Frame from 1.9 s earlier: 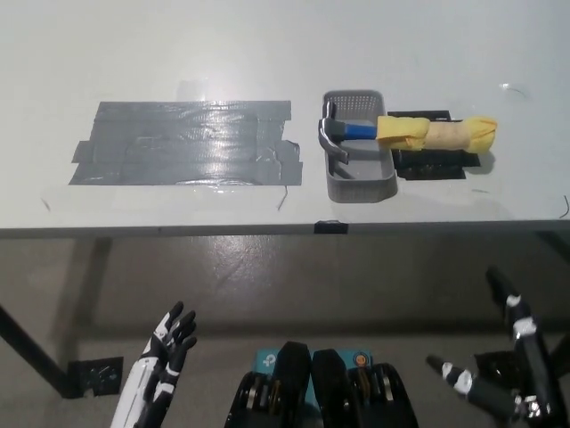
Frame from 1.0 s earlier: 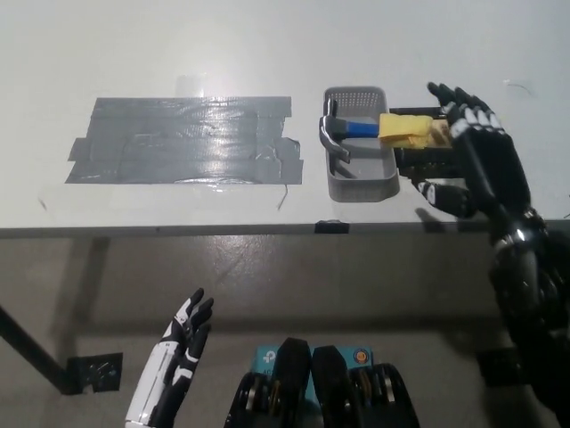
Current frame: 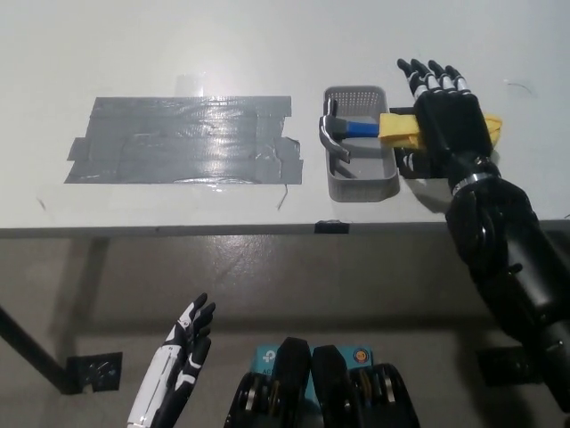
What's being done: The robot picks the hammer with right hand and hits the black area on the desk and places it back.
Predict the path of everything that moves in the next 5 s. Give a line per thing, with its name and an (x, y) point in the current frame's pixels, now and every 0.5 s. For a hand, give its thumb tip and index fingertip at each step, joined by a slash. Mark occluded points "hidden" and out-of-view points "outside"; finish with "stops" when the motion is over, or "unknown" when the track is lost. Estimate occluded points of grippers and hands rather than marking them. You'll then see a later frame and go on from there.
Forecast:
claw hammer with yellow-wrapped blue handle: (411, 132) (411, 132) (411, 132) (411, 133) (423, 120) (448, 96) (480, 106) (516, 94) (511, 95) (509, 116) (512, 138)
left robot hand: (208, 340)/(213, 305) (208, 338)/(213, 305) (207, 337)/(212, 303) (208, 337)/(212, 303) (208, 332)/(213, 297) (208, 327)/(213, 296) (208, 317)/(213, 292) (207, 316)/(212, 292) (206, 313)/(211, 289) stops
right robot hand: (397, 160)/(400, 62) (397, 155)/(390, 65) (398, 155)/(395, 72) (411, 160)/(410, 116) (415, 152)/(420, 103) (438, 134)/(446, 65) (472, 139)/(483, 89) (511, 137)/(526, 82) (524, 141)/(522, 82) (517, 155)/(516, 100) (514, 172)/(516, 123)

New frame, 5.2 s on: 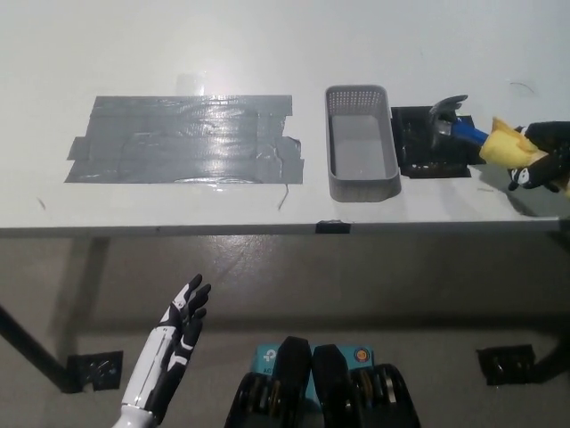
claw hammer with yellow-wrapped blue handle: (513, 146) (522, 64) (528, 64) (503, 158) (501, 152) (510, 137) (497, 143) (500, 144) (533, 140) stops
left robot hand: (204, 310)/(208, 286) (202, 311)/(208, 286) (201, 307)/(206, 282) (199, 305)/(204, 281) (199, 303)/(204, 279) (198, 305)/(203, 281) (198, 303)/(202, 279) (198, 303)/(203, 279) (196, 303)/(200, 279) (196, 297)/(199, 273) (198, 284)/(202, 260)
right robot hand: (513, 179)/(516, 132) (537, 108)/(522, 92) (530, 97)/(515, 70) (504, 192)/(507, 141) (502, 182)/(503, 134) (503, 171)/(516, 120) (476, 163)/(490, 104) (476, 164)/(506, 83) (537, 30)/(568, 0) outside (472, 160)/(560, 12)

